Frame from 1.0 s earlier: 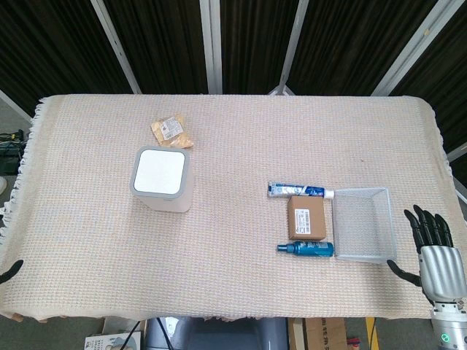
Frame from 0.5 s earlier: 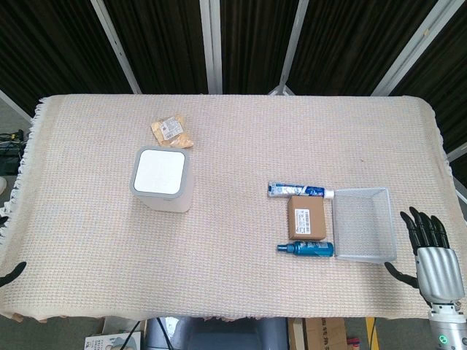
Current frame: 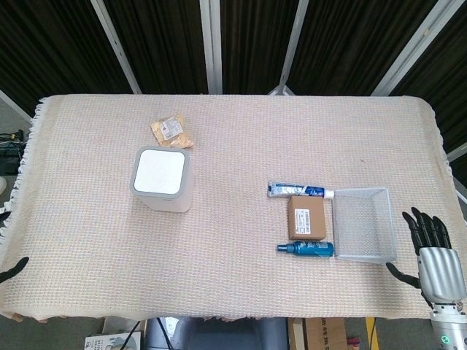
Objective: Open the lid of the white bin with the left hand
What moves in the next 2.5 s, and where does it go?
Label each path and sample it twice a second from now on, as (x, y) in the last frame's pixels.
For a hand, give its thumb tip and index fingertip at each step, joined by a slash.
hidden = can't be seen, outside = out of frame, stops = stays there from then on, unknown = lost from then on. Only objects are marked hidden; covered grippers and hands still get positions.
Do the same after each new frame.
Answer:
left robot hand: (27, 258)/(9, 213) (71, 217)/(78, 184) (115, 208)/(128, 184) (147, 204)/(160, 182) (145, 205)/(158, 183) (142, 209)/(152, 177)

